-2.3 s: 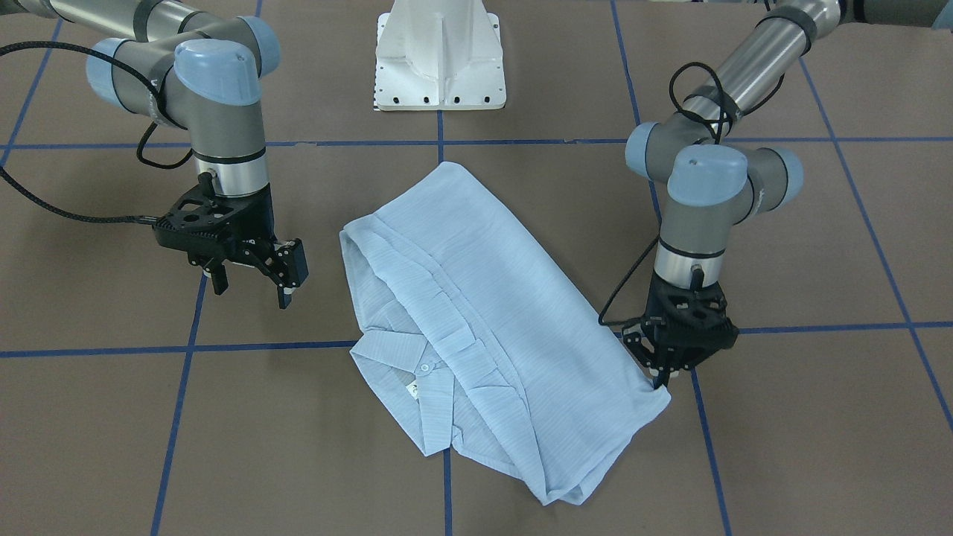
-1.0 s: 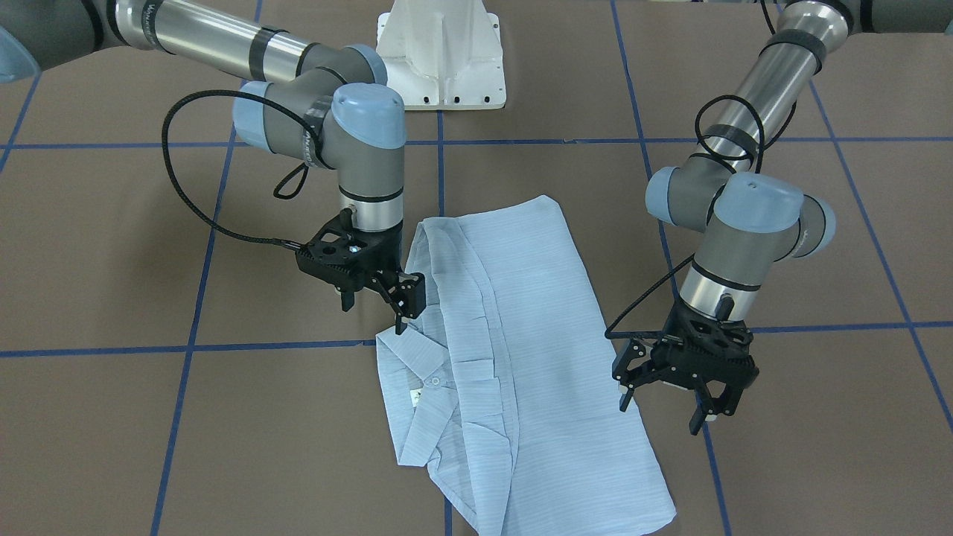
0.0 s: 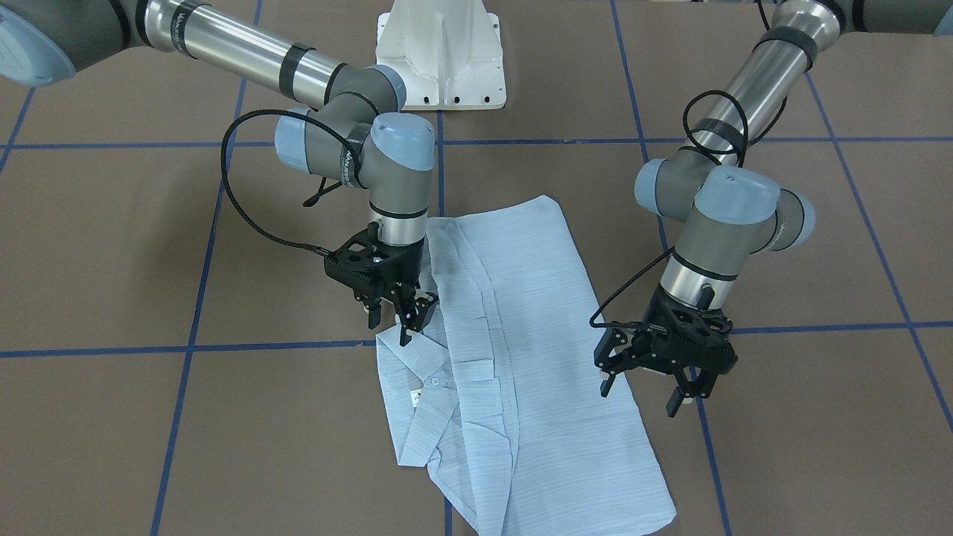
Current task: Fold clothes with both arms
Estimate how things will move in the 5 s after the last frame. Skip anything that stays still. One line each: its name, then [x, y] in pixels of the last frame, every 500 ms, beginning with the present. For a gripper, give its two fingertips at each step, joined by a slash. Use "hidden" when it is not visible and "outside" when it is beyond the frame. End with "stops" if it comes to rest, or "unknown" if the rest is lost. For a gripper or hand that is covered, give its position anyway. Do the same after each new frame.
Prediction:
light blue shirt: [517, 375] [517, 375] [517, 375] [517, 375] [517, 375] [517, 375] [508, 374] [477, 370] [457, 368] stops
robot's left gripper: [665, 412]/[605, 393] [664, 411]/[603, 392] [665, 410]/[606, 391] [665, 410]/[606, 391] [665, 410]/[605, 391] [665, 410]/[605, 391] [657, 405]/[598, 387] [647, 399]/[589, 380] [646, 396]/[588, 377] [657, 386]/[601, 363] [671, 370]/[615, 345]
robot's right gripper: [404, 343]/[374, 327] [403, 347]/[375, 330] [408, 340]/[377, 322] [407, 341]/[379, 323] [407, 339]/[383, 324] [397, 335]/[392, 332] [378, 326]/[377, 326] [329, 302]/[329, 302] [356, 299]/[331, 289] [411, 280]/[355, 267] [457, 274]/[405, 269]

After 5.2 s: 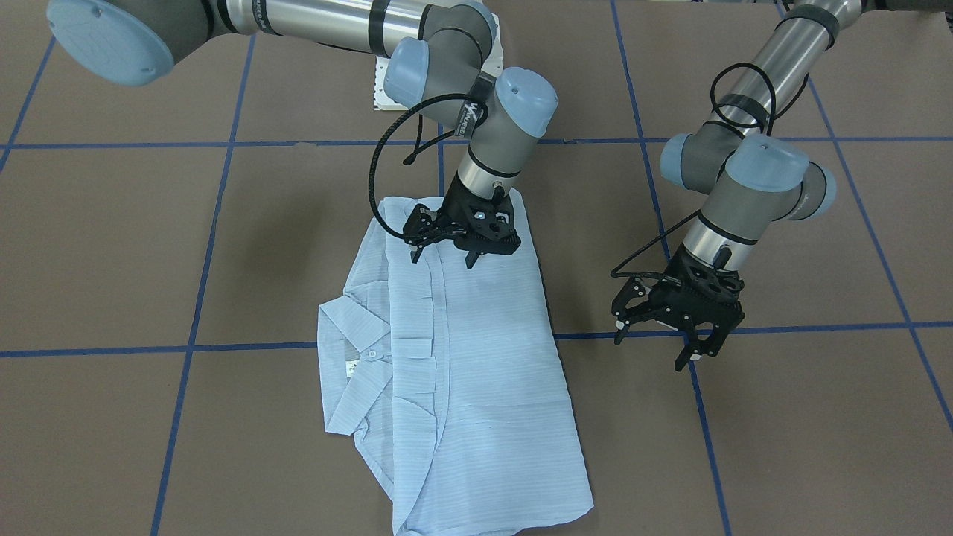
robot's right gripper: [465, 265]/[415, 260] [456, 260]/[409, 256] [444, 262]/[399, 260] [434, 264]/[389, 261] [419, 266]/[374, 263] [427, 275]/[379, 272] [448, 278]/[399, 274] [444, 275]/[396, 271] [434, 273]/[387, 268] [412, 272]/[365, 267] [340, 275]/[288, 272]

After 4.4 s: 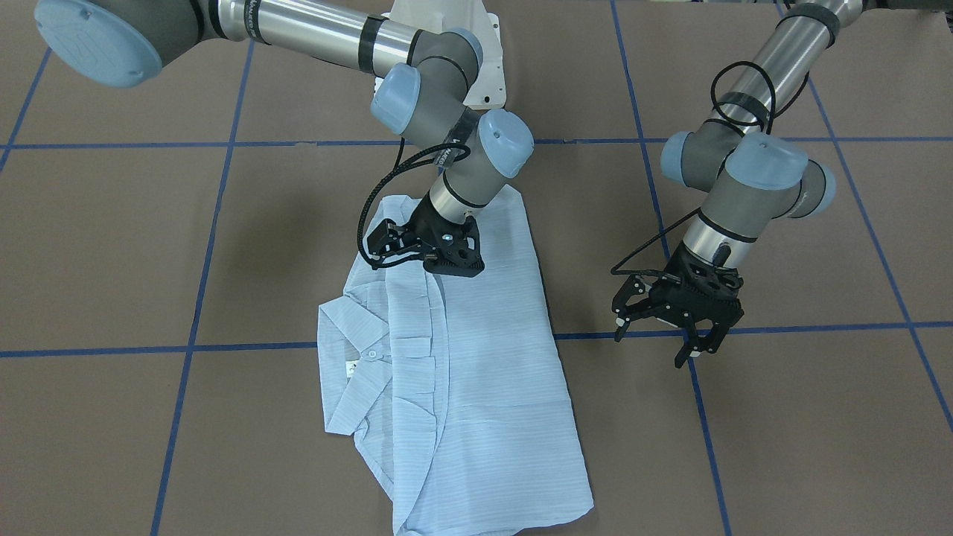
robot's left gripper: [673, 364]/[618, 340] [673, 364]/[618, 339] [673, 364]/[618, 339] [649, 347]/[595, 324] [569, 250]/[520, 235] [538, 204]/[493, 199] [524, 200]/[498, 198] [518, 201]/[501, 199] stops
robot's right gripper: [421, 271]/[374, 266] [363, 275]/[312, 272] [289, 268]/[233, 266] [316, 259]/[255, 262] [327, 244]/[266, 245] [332, 241]/[273, 241] stops

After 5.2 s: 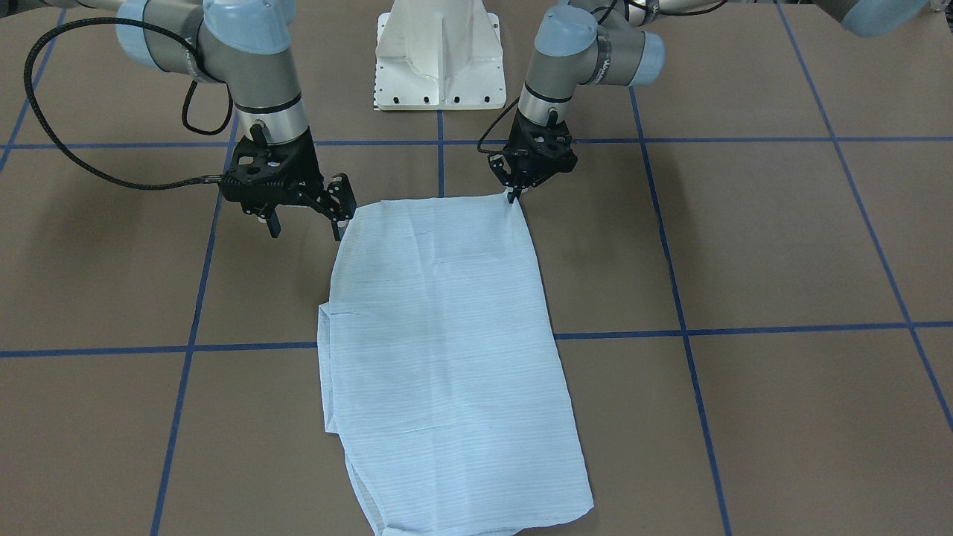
light blue shirt: [450, 366] [450, 366] [450, 366] [450, 366] [450, 366] [450, 366] [450, 366] [450, 366] [450, 366] [448, 357] [445, 347]
robot's left gripper: [513, 201]/[510, 201] [506, 199]/[506, 199] [504, 198]/[504, 198] [503, 197]/[503, 197] [502, 197]/[502, 197] [502, 197]/[502, 197] [502, 196]/[502, 196] [502, 196]/[502, 196] [502, 196]/[502, 196] [502, 196]/[501, 196] [483, 158]/[483, 158]
robot's right gripper: [338, 239]/[280, 236] [371, 217]/[329, 201] [402, 203]/[371, 183] [408, 213]/[382, 192] [410, 219]/[385, 200] [408, 226]/[389, 209] [410, 229]/[392, 212] [404, 225]/[398, 219] [402, 222]/[402, 221] [403, 220]/[403, 219] [399, 200]/[398, 199]

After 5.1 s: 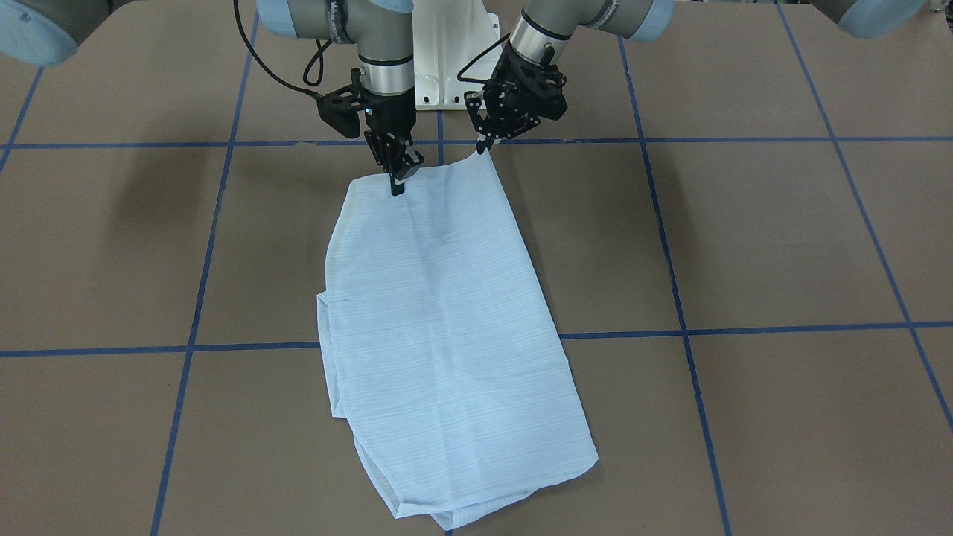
light blue shirt: [445, 345] [441, 302] [437, 260] [439, 272] [442, 296] [444, 308] [446, 312] [447, 317] stops
robot's left gripper: [481, 152]/[481, 152] [480, 89]/[480, 88] [493, 109]/[493, 109] [517, 208]/[517, 208] [536, 305]/[535, 305] [545, 344]/[545, 344] [553, 353]/[553, 353] [556, 356]/[548, 355] [607, 346]/[557, 335] [625, 335]/[568, 320] [631, 331]/[573, 315]
robot's right gripper: [398, 193]/[397, 192] [387, 106]/[386, 105] [389, 127]/[388, 126] [404, 221]/[403, 220] [431, 303]/[430, 303] [434, 338]/[433, 338] [427, 359]/[425, 359] [439, 371]/[414, 359] [462, 365]/[411, 341] [469, 347]/[419, 327] [449, 381]/[397, 361]

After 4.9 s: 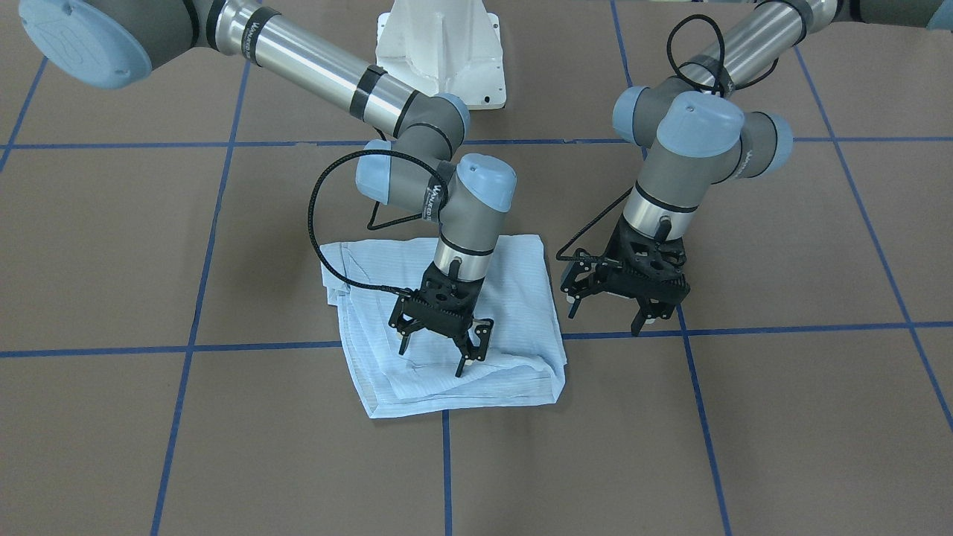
robot's left gripper: [630, 331]/[573, 315] [632, 329]/[574, 313] [633, 325]/[576, 308] [664, 289]/[608, 273] [748, 225]/[689, 205] [890, 197]/[822, 176] outside/[920, 177] outside/[909, 160] outside/[935, 146] outside outside
robot's right gripper: [456, 374]/[405, 354] [379, 442]/[325, 417] [365, 452]/[301, 430] [233, 395]/[155, 390] outside outside outside outside outside stops

